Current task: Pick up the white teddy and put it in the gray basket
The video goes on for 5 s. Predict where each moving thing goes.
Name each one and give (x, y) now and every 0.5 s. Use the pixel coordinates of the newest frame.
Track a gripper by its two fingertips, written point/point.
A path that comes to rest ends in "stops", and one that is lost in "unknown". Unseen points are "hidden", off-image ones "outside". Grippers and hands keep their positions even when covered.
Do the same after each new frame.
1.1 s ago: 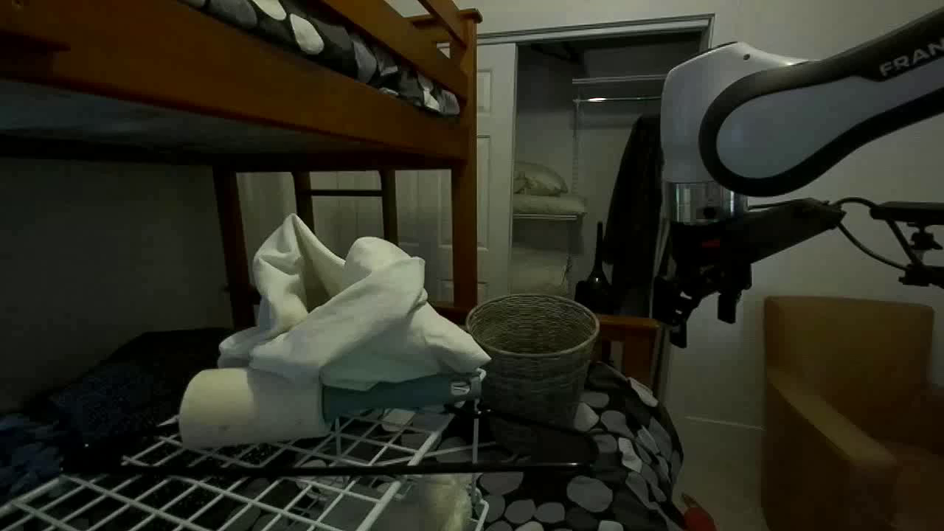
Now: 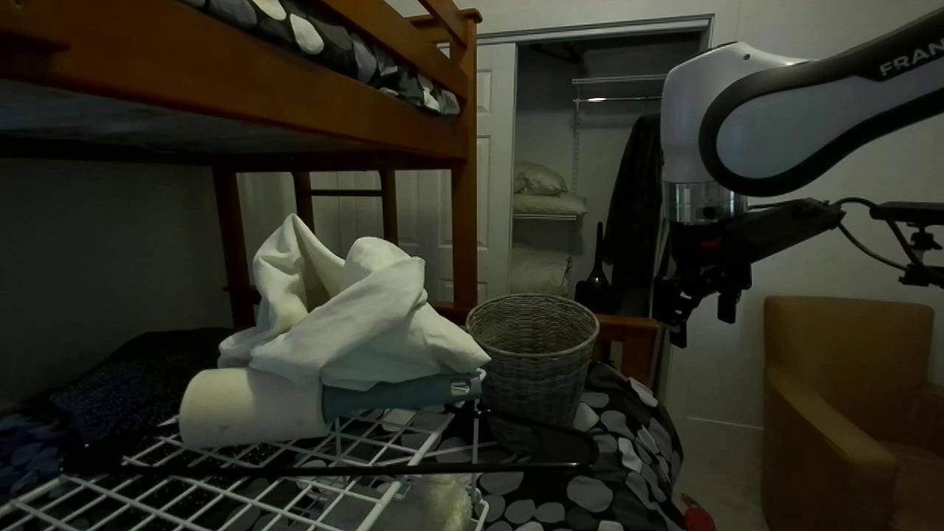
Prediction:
gripper: (726, 322)/(682, 345) (726, 322)/(682, 345) (674, 322)/(637, 345) (611, 358)/(578, 383) (611, 357)/(578, 381) (565, 405)/(540, 432) (554, 487)/outside (532, 473)/outside (517, 456)/(520, 513) (492, 463)/(491, 526) (460, 473)/outside

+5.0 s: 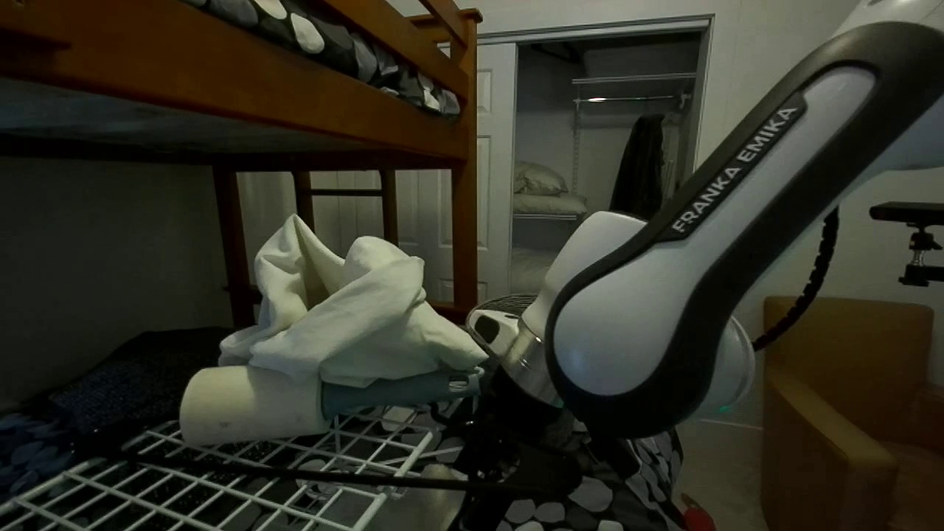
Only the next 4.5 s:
white teddy: (413, 507) (408, 511) (406, 515) (428, 516) (491, 509) (559, 461) (602, 424) (621, 356) (629, 284) (621, 249)
gripper: (460, 473)/outside (425, 493)/(422, 523) (429, 515)/(429, 526) (466, 520)/(468, 530) (534, 474)/(534, 483) (581, 423)/(580, 430) (638, 386)/(635, 391) (646, 332)/(641, 336) (662, 261)/(657, 263) (646, 235)/(641, 236)

